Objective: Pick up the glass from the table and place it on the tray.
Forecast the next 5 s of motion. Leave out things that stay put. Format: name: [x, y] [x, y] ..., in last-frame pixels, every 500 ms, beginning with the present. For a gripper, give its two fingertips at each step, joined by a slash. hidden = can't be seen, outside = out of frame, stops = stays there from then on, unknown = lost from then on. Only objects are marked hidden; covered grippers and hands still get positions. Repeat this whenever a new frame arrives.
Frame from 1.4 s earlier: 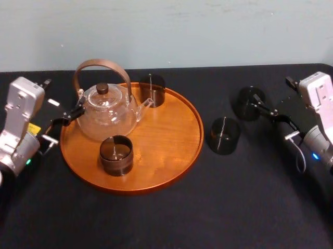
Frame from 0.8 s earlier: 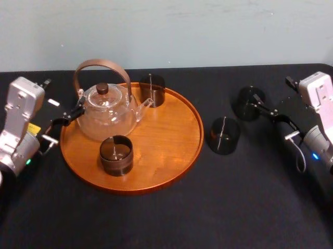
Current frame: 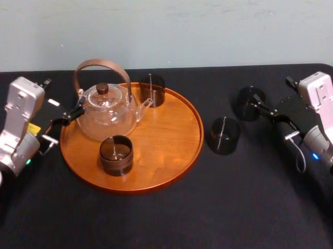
robot's right gripper: [257, 98]/[287, 83] [257, 98]/[287, 83] [256, 105]/[285, 88] [245, 119]/[273, 100] [234, 134]/[261, 116] [230, 145]/[256, 128] [230, 149]/[255, 133] [226, 147]/[249, 132] [218, 144]/[240, 128] [209, 144]/[230, 130] [209, 144]/[230, 129]

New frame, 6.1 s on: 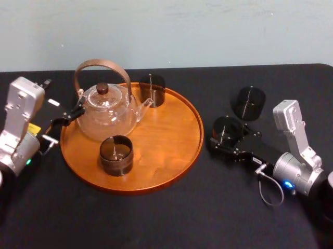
smoky glass cup: [227, 134] [222, 128] [213, 122] [192, 120] [172, 125] [164, 132] [160, 137] [158, 140] [156, 143] [155, 144] [154, 146]
robot's right gripper: [213, 142]/[232, 129] [208, 137]/[228, 122] [202, 132]/[221, 114] [179, 131]/[197, 113] [158, 136]/[175, 116] [149, 144]/[166, 124] [145, 150]/[161, 131] [144, 154]/[160, 134] [143, 154]/[159, 135] [143, 157]/[160, 135] [152, 164]/[170, 143]

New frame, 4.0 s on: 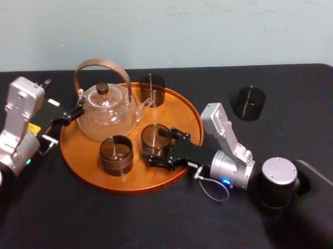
robot's right gripper: [143, 154]/[159, 135] [143, 157]/[160, 135] [152, 164]/[170, 143] [179, 155]/[198, 134] [206, 148]/[228, 130] [226, 145]/[249, 130] [246, 138]/[270, 126] [256, 121]/[281, 111] [247, 112]/[271, 102] [243, 109]/[266, 99] [240, 105]/[262, 95]

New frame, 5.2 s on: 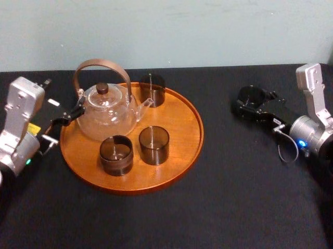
smoky glass cup: [250, 103] [251, 103] [251, 102] [251, 102] [251, 102] [251, 102] [251, 102] [248, 101] [241, 98] [233, 96] [219, 94]
robot's right gripper: [238, 104]/[260, 95] [238, 104]/[260, 95] [240, 103]/[259, 95] [240, 103]/[259, 95] [240, 103]/[259, 95] [240, 103]/[259, 95] [240, 103]/[259, 95] [240, 103]/[259, 95] [238, 103]/[258, 95] [228, 97]/[247, 88] [207, 98]/[225, 86]

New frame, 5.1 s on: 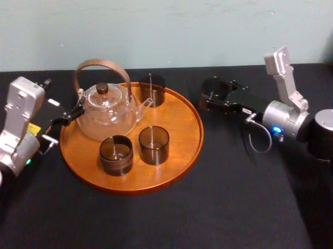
smoky glass cup: [214, 94] [194, 98] [181, 102] [176, 107] [173, 109] stops
robot's right gripper: [202, 98]/[219, 86] [182, 102]/[198, 88] [170, 107]/[185, 93] [165, 112]/[180, 98] [162, 114]/[177, 100] [162, 116]/[178, 100] [172, 121]/[188, 106] [196, 120]/[214, 105] [247, 97]/[269, 87] [258, 92]/[281, 84] [257, 92]/[280, 84]

